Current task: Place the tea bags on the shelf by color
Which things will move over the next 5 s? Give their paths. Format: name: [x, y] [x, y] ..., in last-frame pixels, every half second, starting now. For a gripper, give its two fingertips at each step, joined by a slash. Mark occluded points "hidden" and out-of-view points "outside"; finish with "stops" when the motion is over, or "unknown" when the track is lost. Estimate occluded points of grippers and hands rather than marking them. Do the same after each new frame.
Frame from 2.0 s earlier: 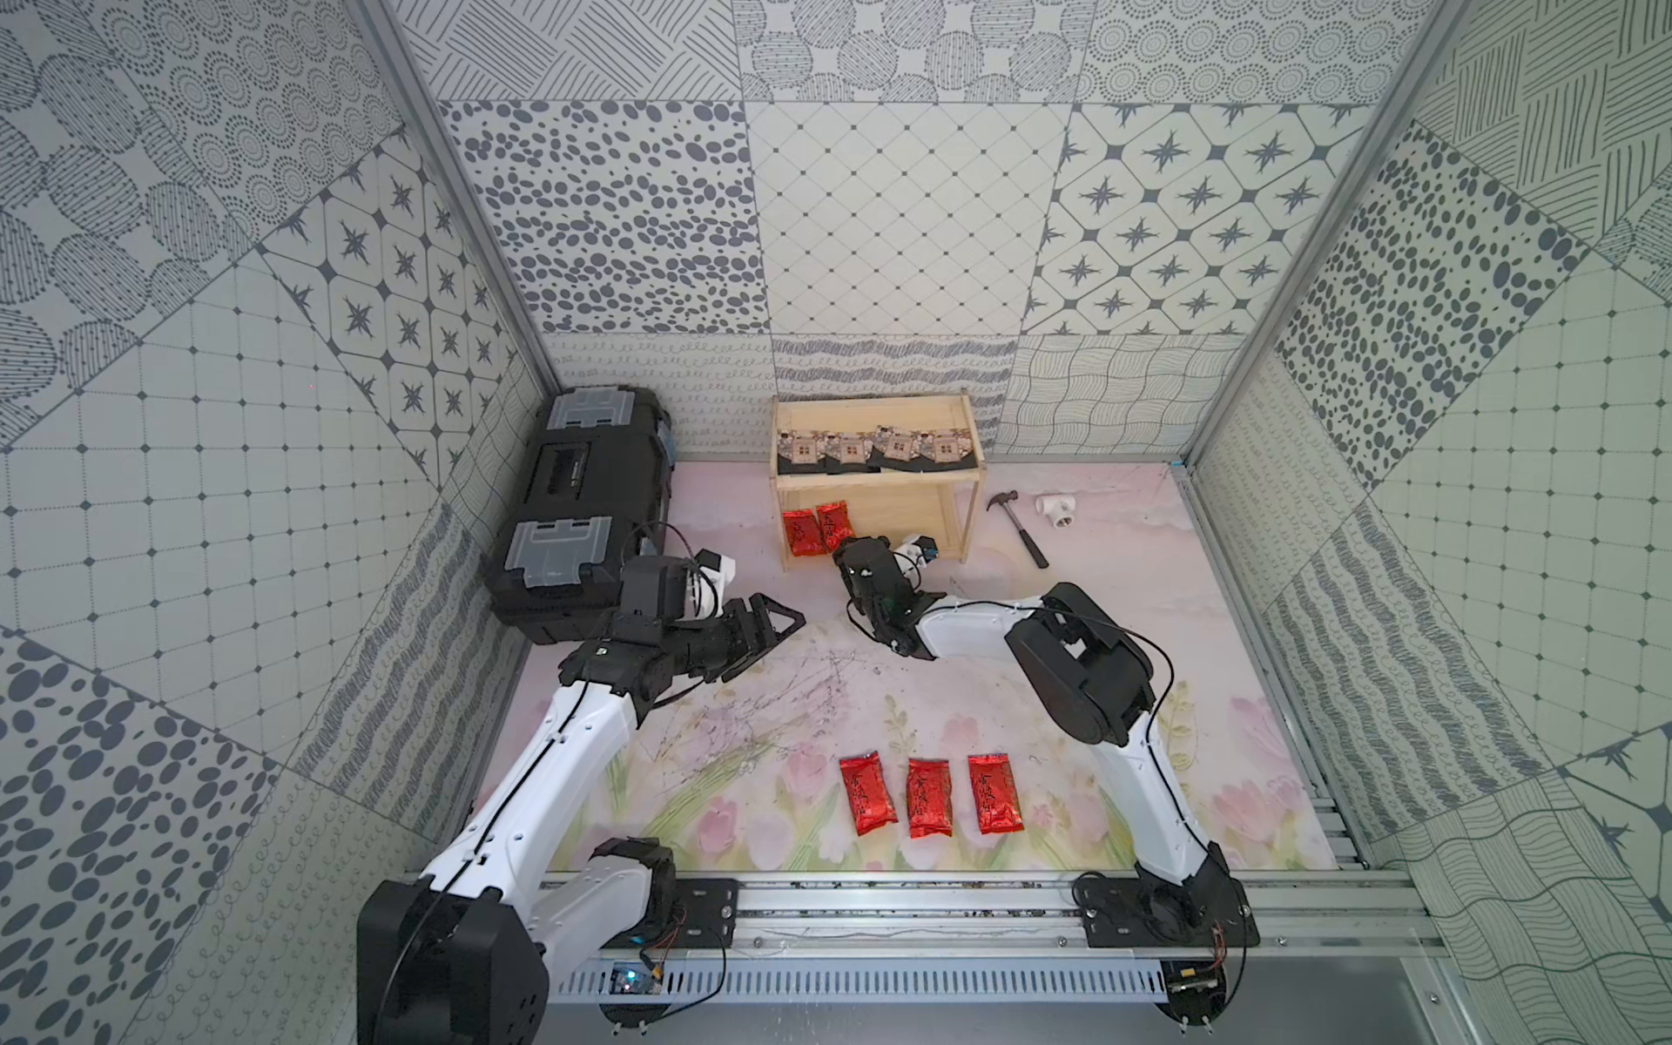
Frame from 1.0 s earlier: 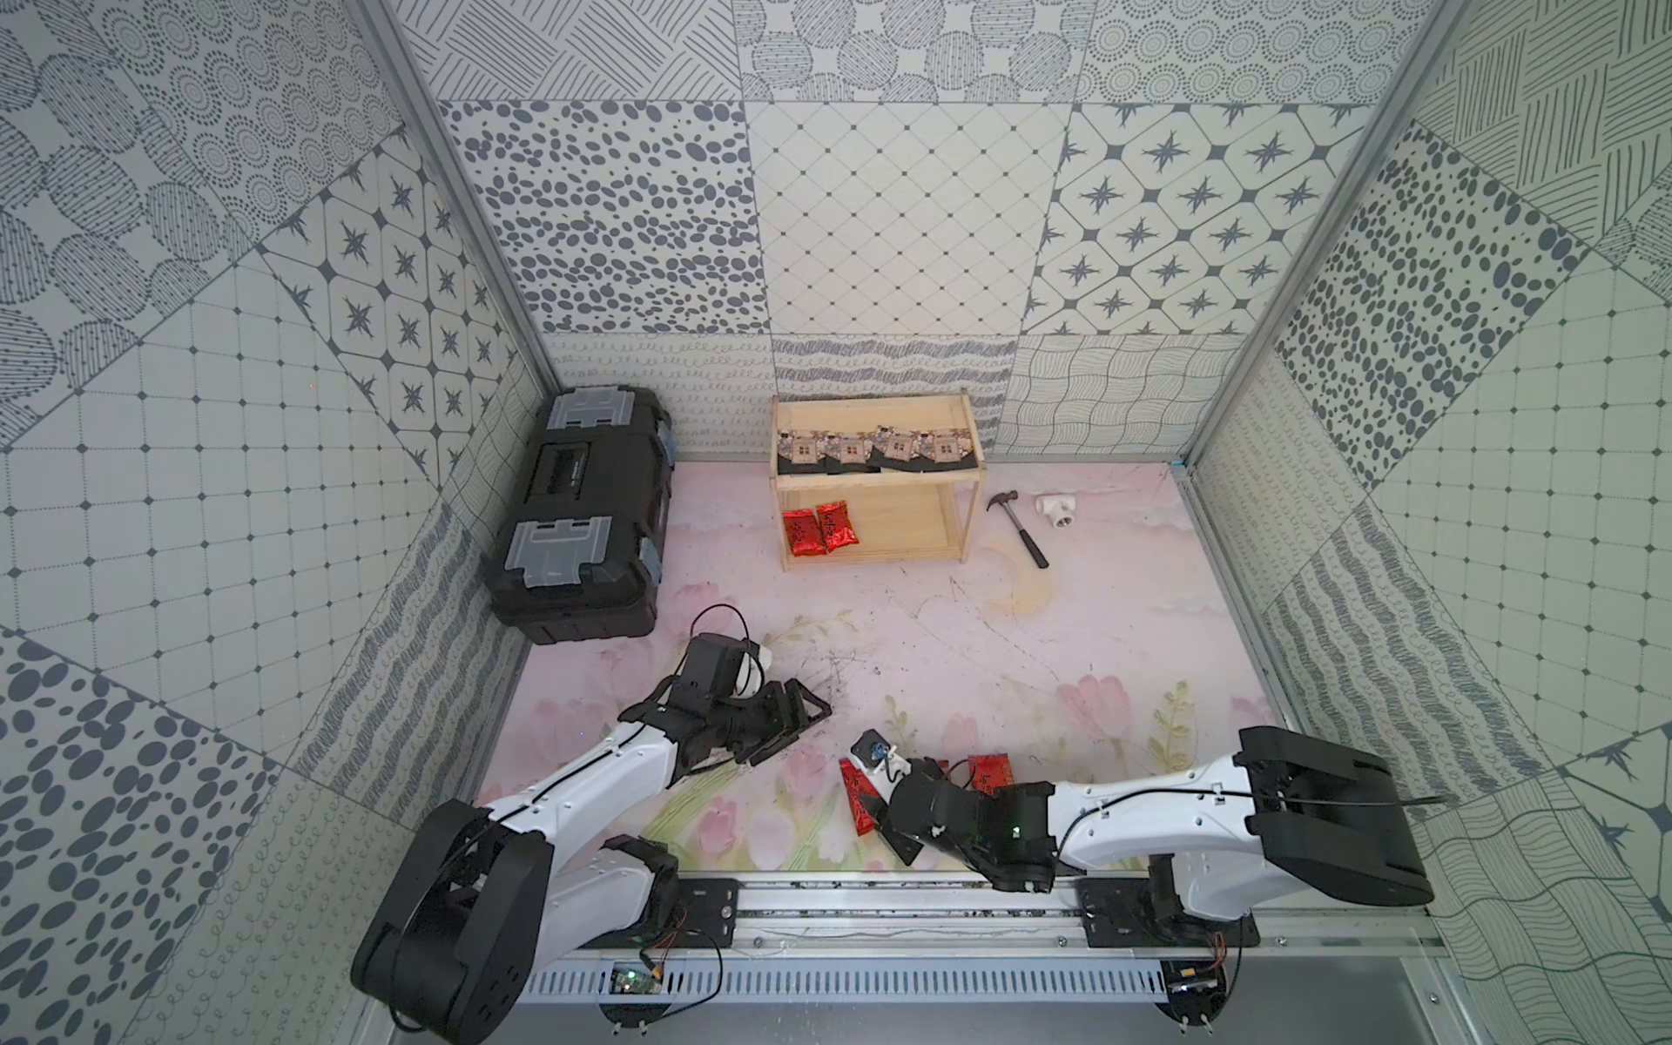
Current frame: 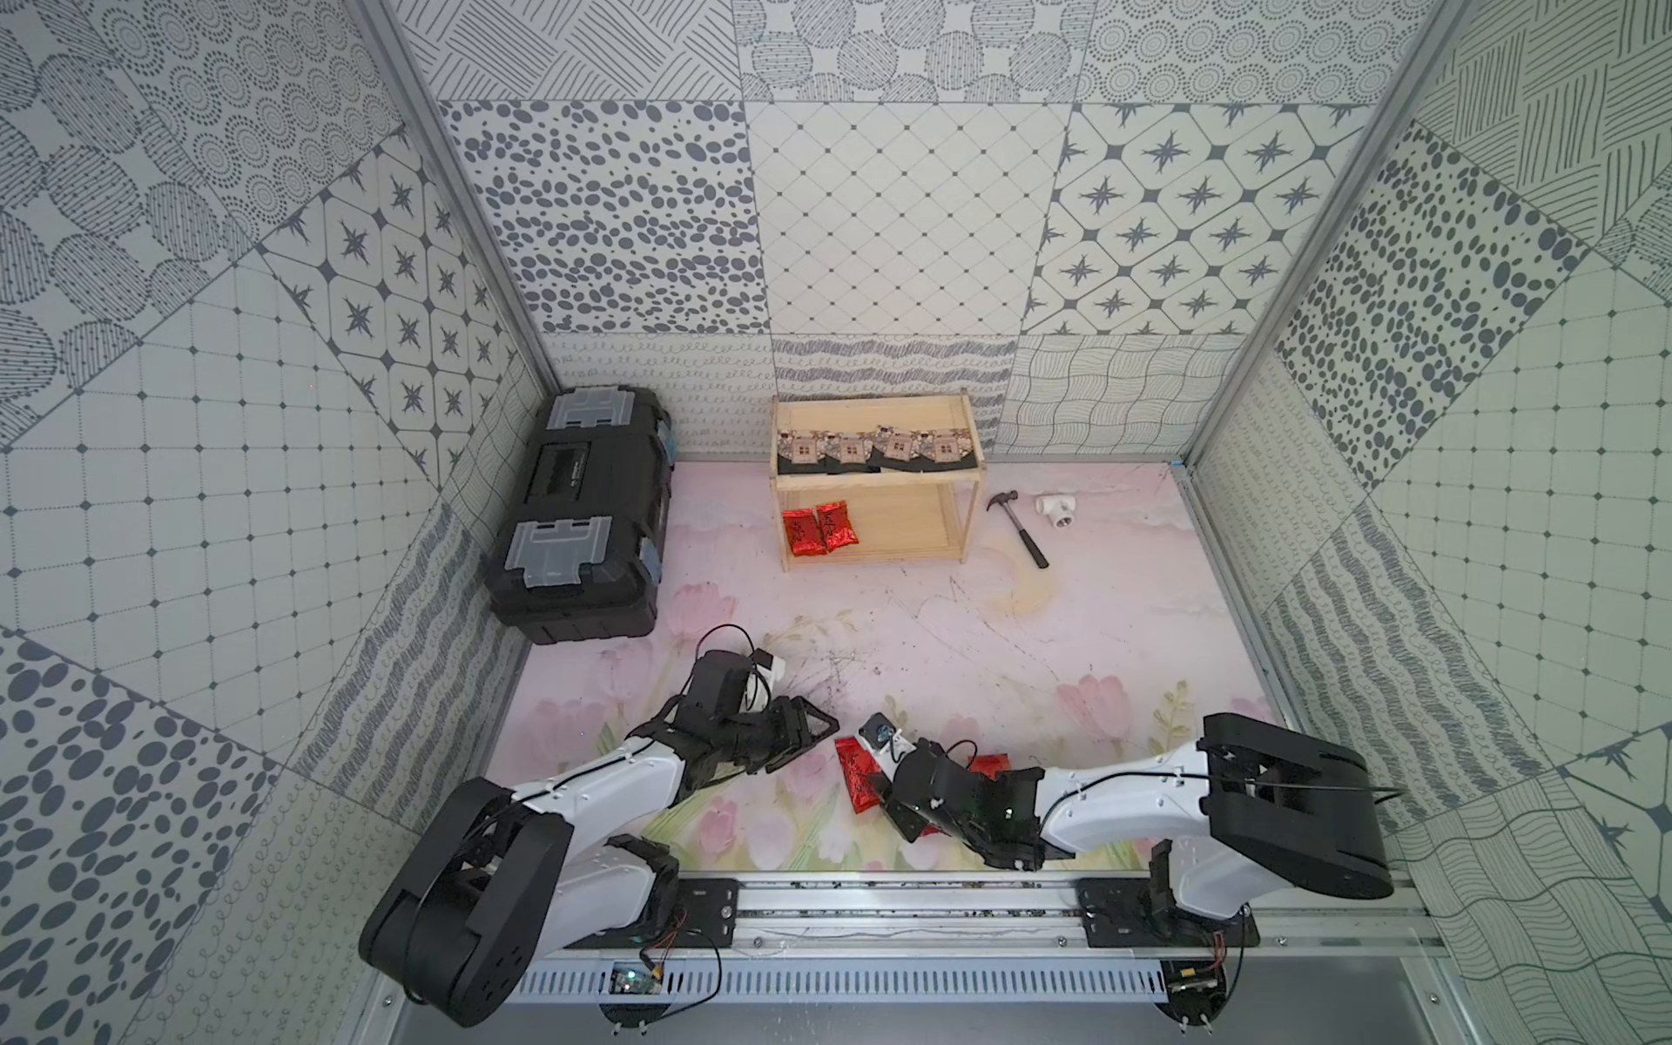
red tea bag: [862, 773] [860, 768] [860, 763] [862, 758] [859, 692] [858, 646] [859, 628] [862, 617] [873, 582] [879, 527] [887, 523]
left gripper: [839, 718]/[831, 731] [846, 719]/[839, 729] [846, 729]/[844, 734] [846, 726]/[844, 731] [837, 669]/[834, 674] [831, 629]/[829, 634] [833, 614]/[830, 620] [832, 604]/[828, 613] [835, 587]/[827, 602] [831, 608]/[823, 620] [831, 622]/[823, 632]
right gripper: [870, 779]/[891, 812] [868, 776]/[888, 807] [870, 771]/[891, 802] [873, 768]/[891, 797] [899, 698]/[909, 719] [905, 652]/[910, 667] [882, 644]/[885, 655] [879, 638]/[882, 643] [884, 604]/[887, 609] [881, 550]/[886, 547] [886, 543]/[892, 541]

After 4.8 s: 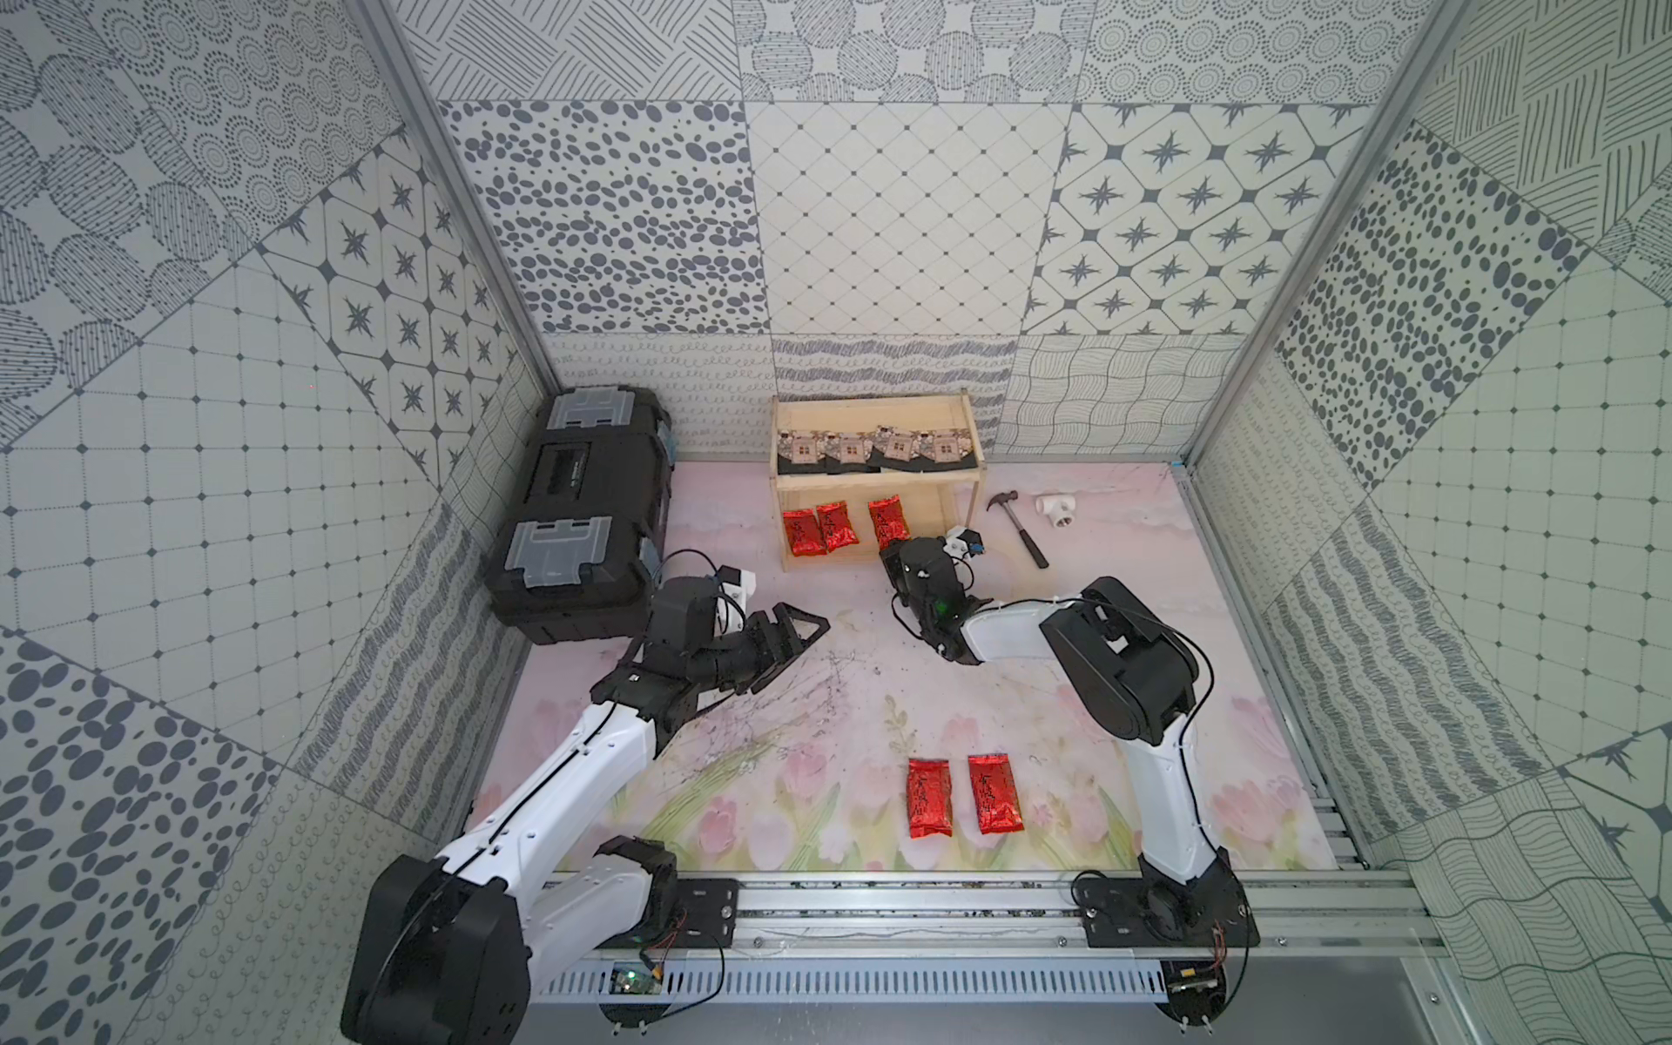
red tea bag: [927, 797] [927, 797] [927, 797] [927, 797] [927, 797] [927, 797] [927, 797] [920, 805] [874, 757] [867, 741] [869, 741]
left gripper: [831, 622]/[823, 632] [831, 622]/[823, 632] [831, 622]/[823, 632] [831, 622]/[823, 632] [836, 643]/[827, 655] [843, 670]/[833, 683] [846, 684]/[836, 698] [846, 684]/[836, 698] [840, 684]/[829, 698] [837, 687]/[828, 700] [853, 700]/[843, 715]
right gripper: [891, 546]/[896, 543] [878, 539]/[885, 537] [869, 538]/[877, 536] [865, 540]/[877, 536] [873, 622]/[888, 629] [883, 724]/[900, 745] [886, 786]/[907, 818] [883, 794]/[904, 828] [852, 746]/[876, 787] [861, 739]/[883, 779] [877, 750]/[900, 783]

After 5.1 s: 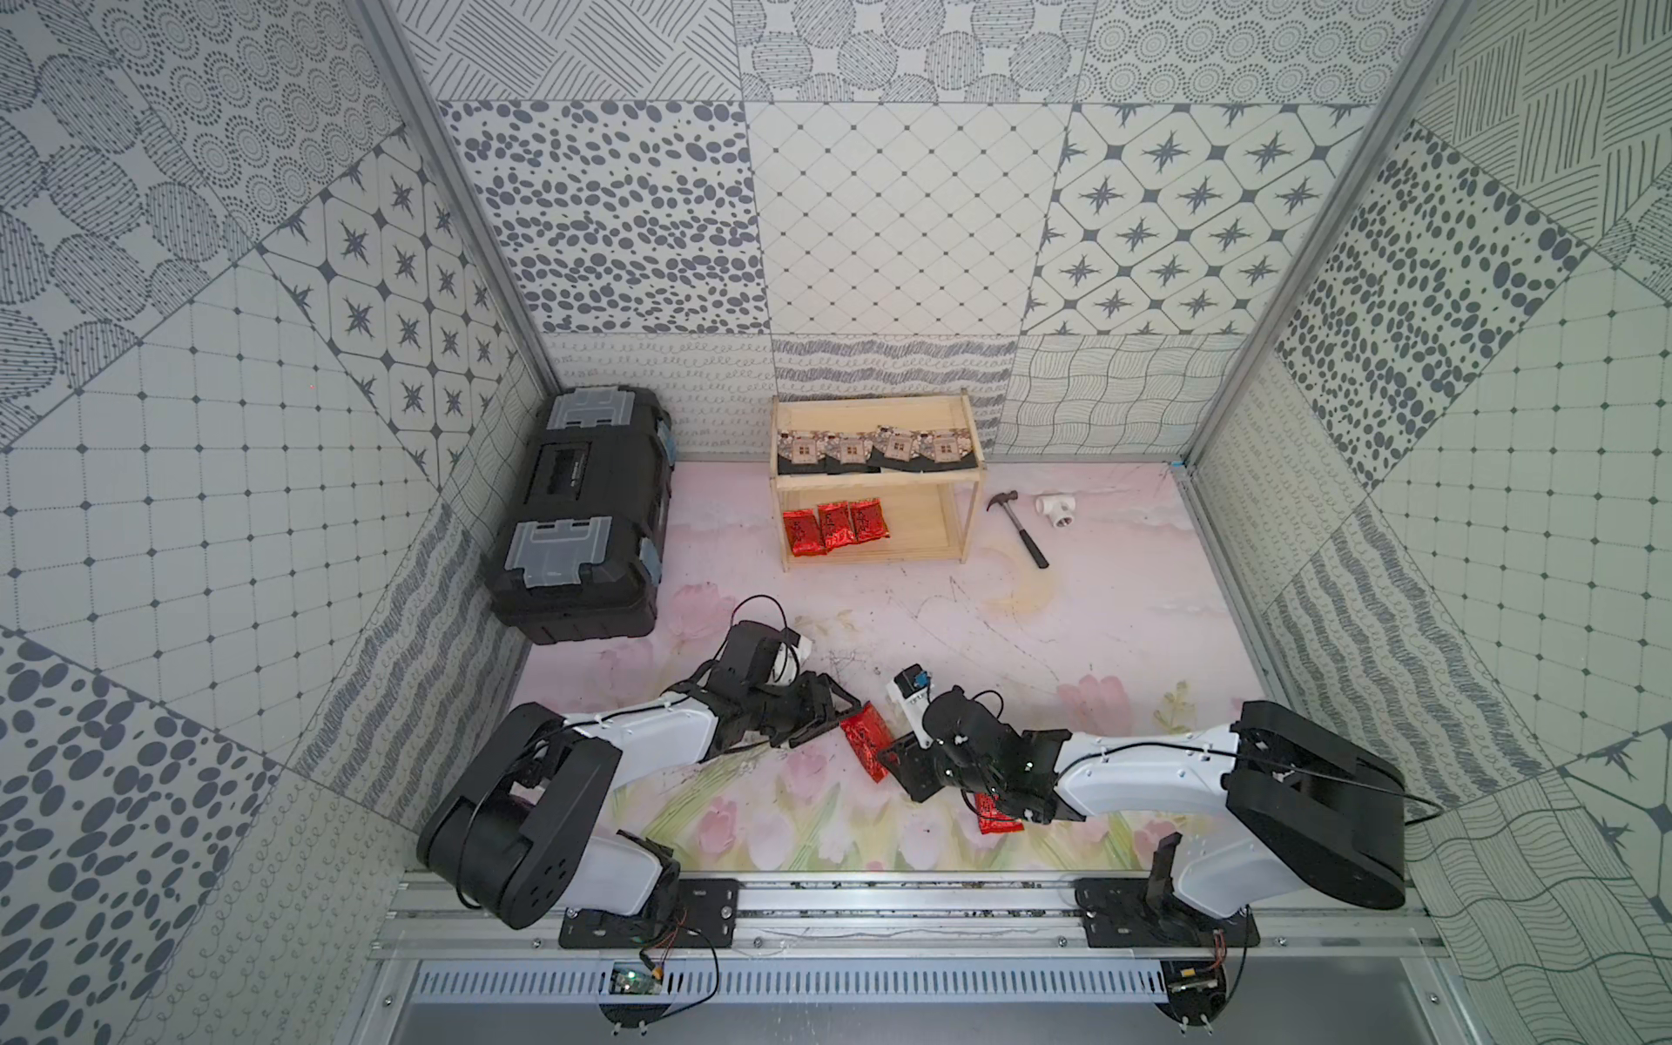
red tea bag: [870, 742] [870, 741] [870, 736] [877, 693] [870, 668] [870, 660] [870, 656] [883, 624] [901, 549] [914, 517] [912, 517]
left gripper: [857, 703]/[846, 718] [856, 704]/[849, 714] [854, 703]/[852, 708] [854, 667]/[851, 675] [846, 645]/[844, 653] [846, 639]/[843, 645] [844, 633]/[839, 645] [854, 609]/[844, 624] [839, 614]/[831, 627] [836, 630]/[828, 643] [836, 632]/[828, 645]
right gripper: [880, 752]/[904, 784] [884, 752]/[905, 782] [890, 748]/[908, 776] [916, 678]/[927, 699] [908, 666]/[913, 681] [898, 669]/[901, 677] [896, 669]/[899, 677] [907, 640]/[909, 648] [912, 575]/[920, 570] [914, 541]/[922, 538] [910, 539]/[918, 536]

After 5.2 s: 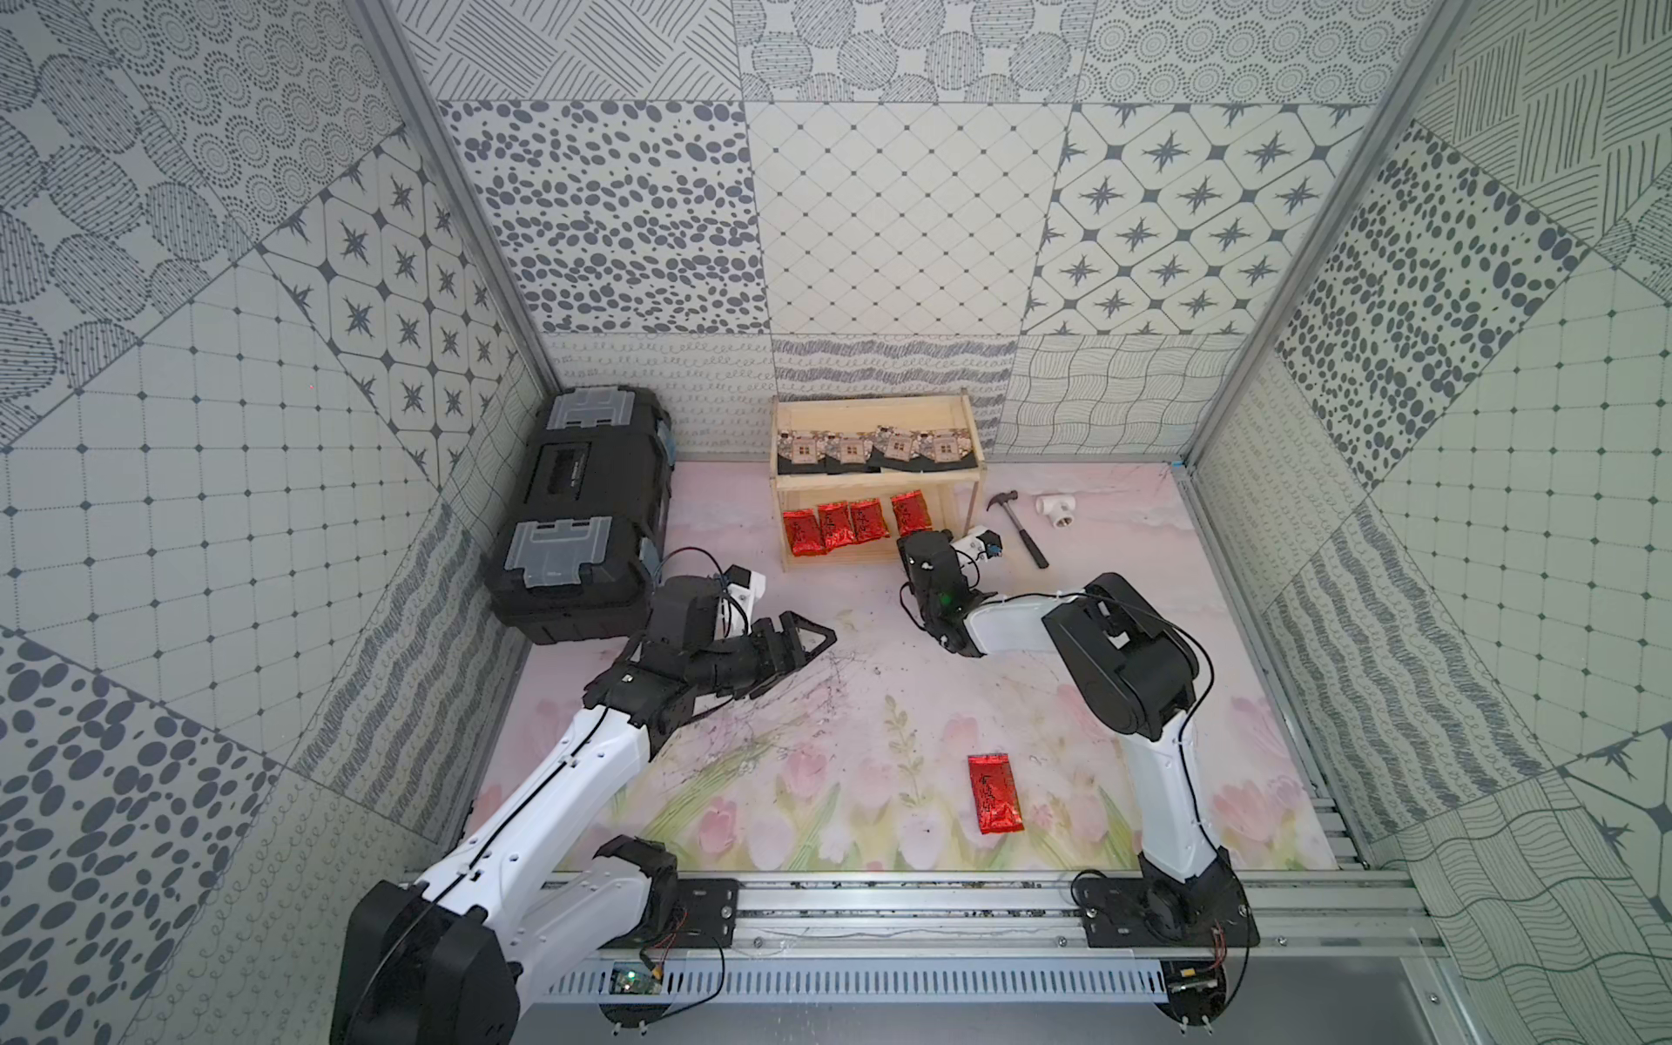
red tea bag: [995, 794] [995, 794] [995, 794] [995, 794] [995, 794] [995, 794] [977, 786] [930, 762] [884, 737] stops
left gripper: [836, 632]/[828, 645] [836, 633]/[828, 646] [836, 634]/[828, 647] [836, 635]/[828, 648] [865, 669]/[855, 682] [877, 683]/[866, 697] [875, 683]/[865, 698] [861, 683]/[852, 698] [848, 687]/[839, 700] [864, 696]/[854, 712] [873, 701]/[863, 716]
right gripper: [909, 538]/[917, 536] [902, 537]/[911, 534] [897, 535]/[910, 530] [892, 541]/[909, 533] [920, 639]/[928, 661] [946, 738]/[956, 774] [942, 770]/[958, 808] [908, 752]/[927, 791] [879, 742]/[901, 780] [898, 753]/[923, 787] [904, 758]/[925, 792]

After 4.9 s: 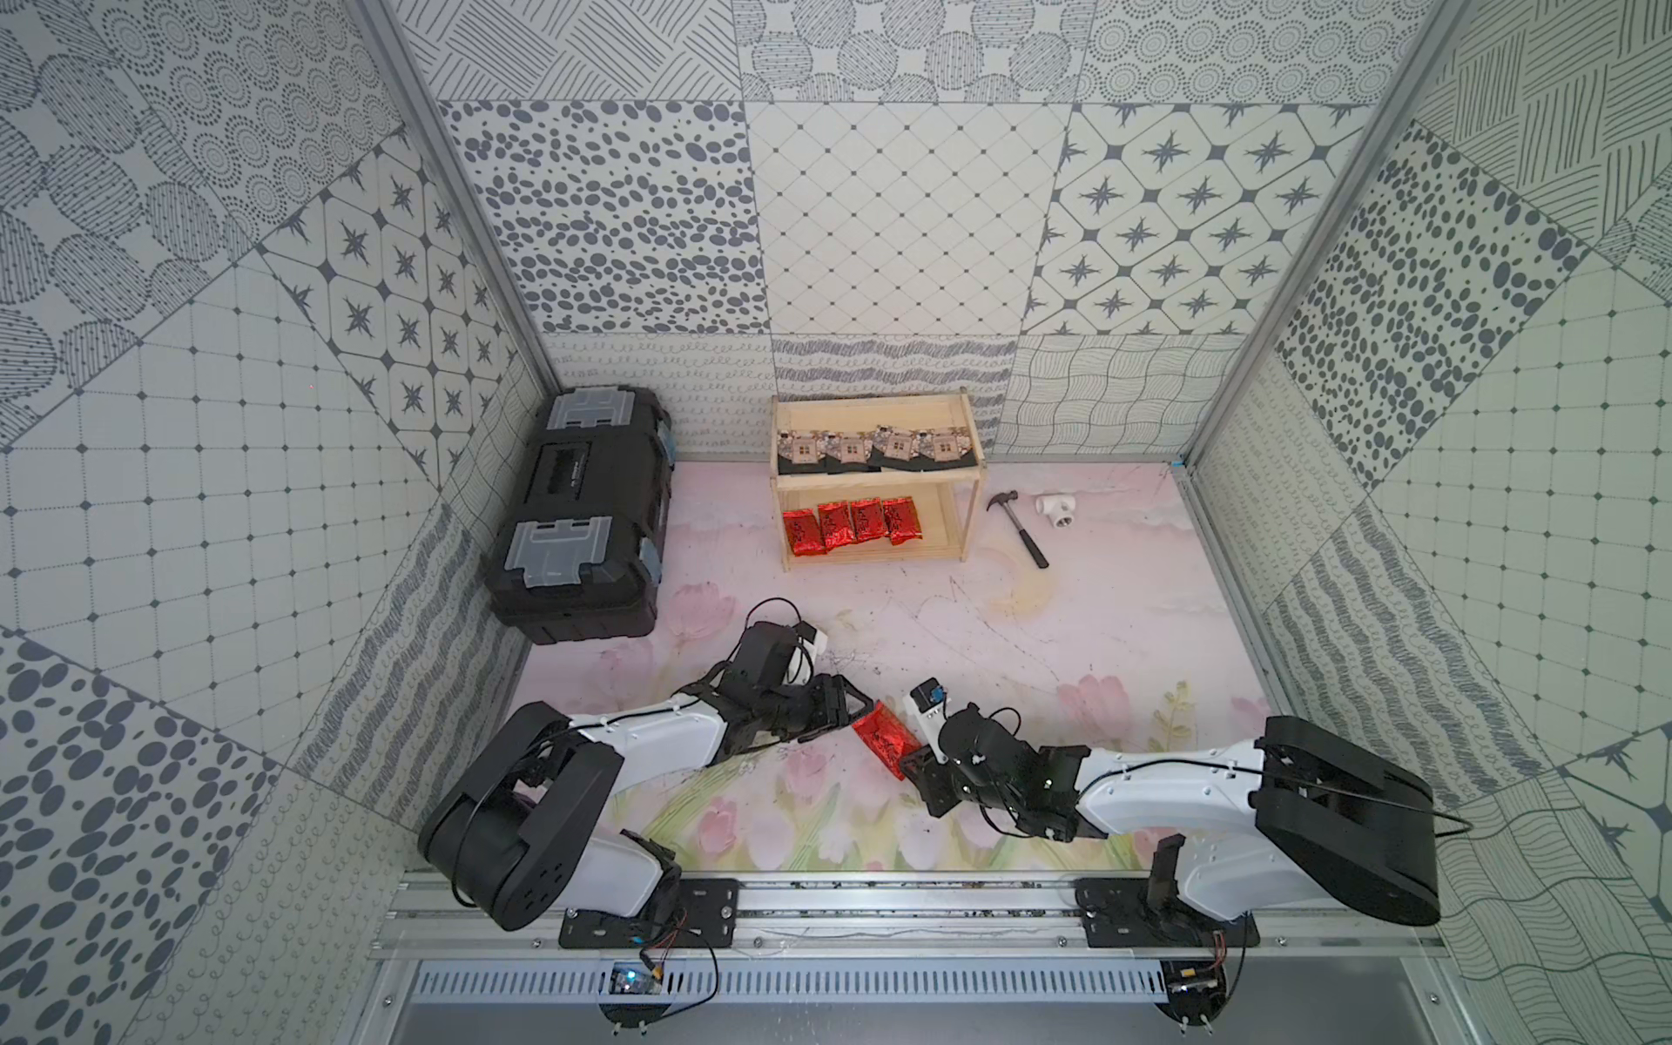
red tea bag: [888, 737] [890, 737] [888, 736] [888, 734] [887, 731] [883, 724] [879, 675] [889, 631] [898, 608] stops
left gripper: [873, 700]/[862, 716] [875, 703]/[865, 715] [872, 703]/[867, 710] [870, 703]/[867, 708] [869, 699]/[866, 704] [865, 690]/[862, 696] [855, 649]/[852, 654] [860, 610]/[857, 618] [864, 589]/[862, 597] [865, 585]/[862, 593] [870, 573]/[865, 591]
right gripper: [904, 758]/[925, 792] [903, 760]/[925, 794] [901, 760]/[924, 793] [901, 760]/[922, 792] [904, 750]/[925, 784] [911, 725]/[932, 764] [950, 671]/[967, 698] [940, 626]/[950, 649] [936, 615]/[934, 631] [928, 607]/[930, 615] [930, 611]/[932, 616]

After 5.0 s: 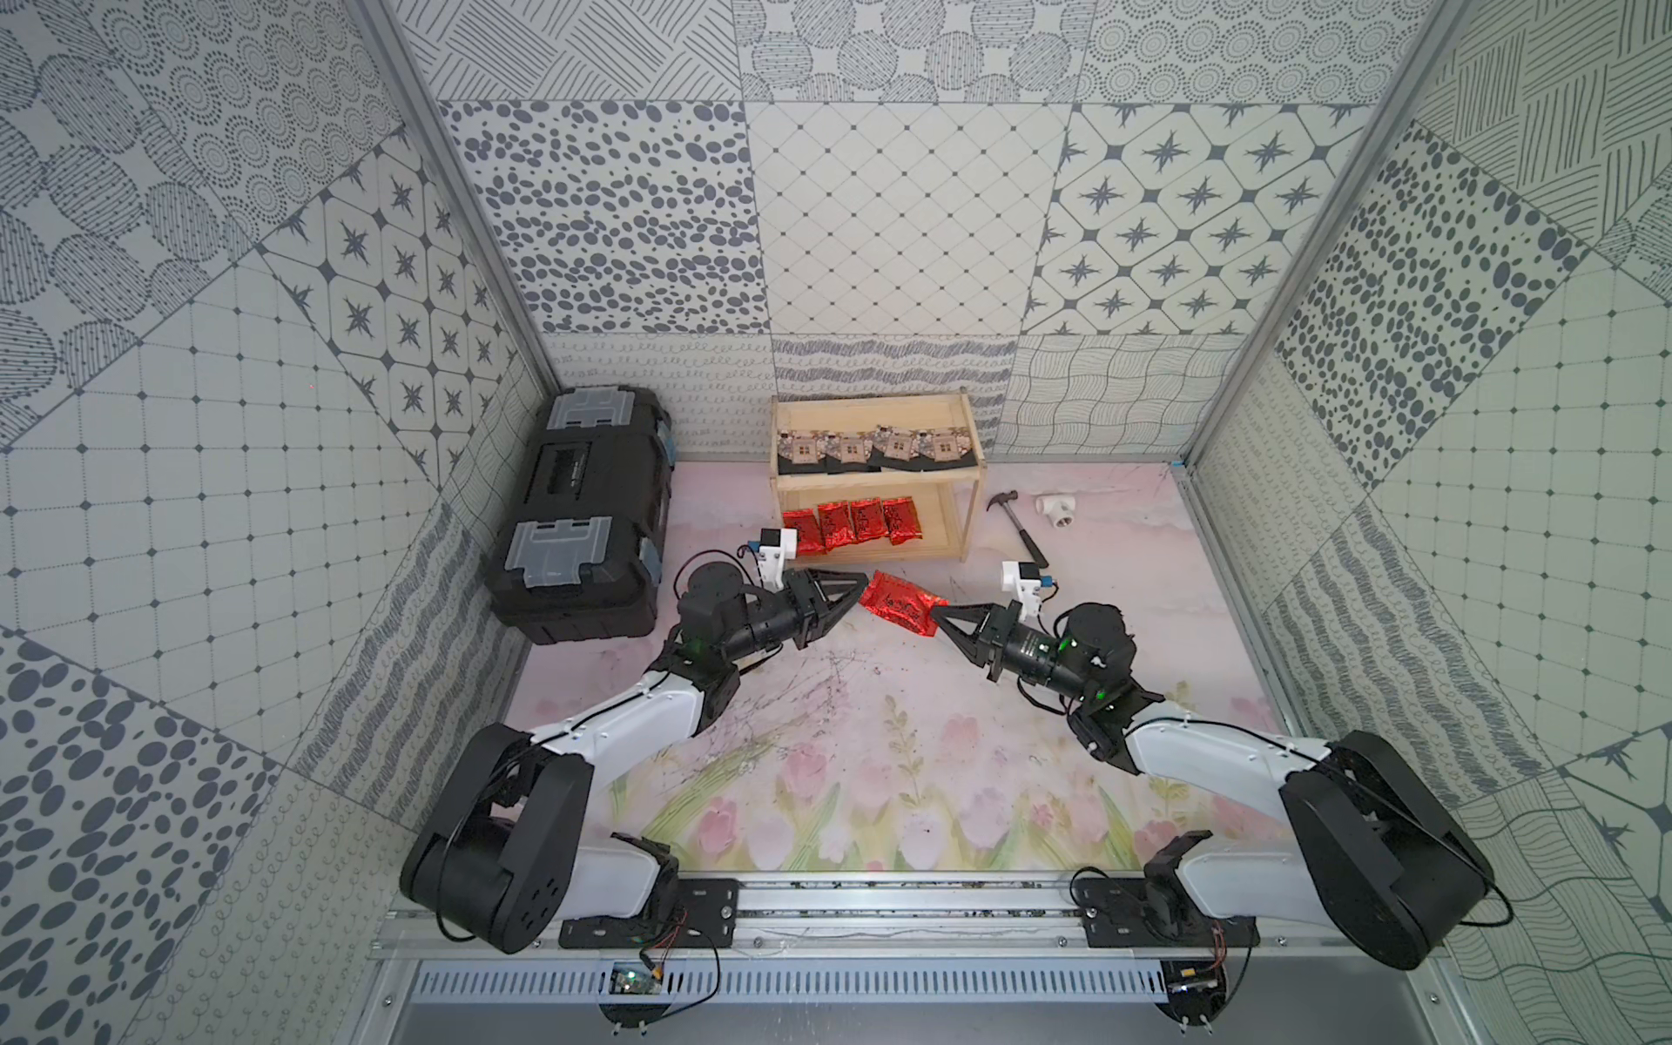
red tea bag: [904, 603] [926, 560] [934, 516] stops
left gripper: [870, 572]/[865, 590] [852, 576]/[842, 595] [836, 619]/[828, 633] [833, 632]/[826, 645] [833, 638]/[826, 651] [833, 640]/[826, 653] [833, 640]/[826, 653] [833, 639]/[826, 653] [820, 637]/[814, 656] [768, 637]/[770, 674] [750, 637]/[752, 682]
right gripper: [930, 611]/[933, 617] [945, 574]/[949, 577] [939, 533]/[946, 532] [936, 525]/[944, 522] [934, 525]/[941, 522] [926, 531]/[937, 528] [921, 536]/[935, 530] [913, 553]/[930, 540] [940, 574]/[952, 564] [1067, 603]/[1063, 633] [1116, 611]/[1105, 656]

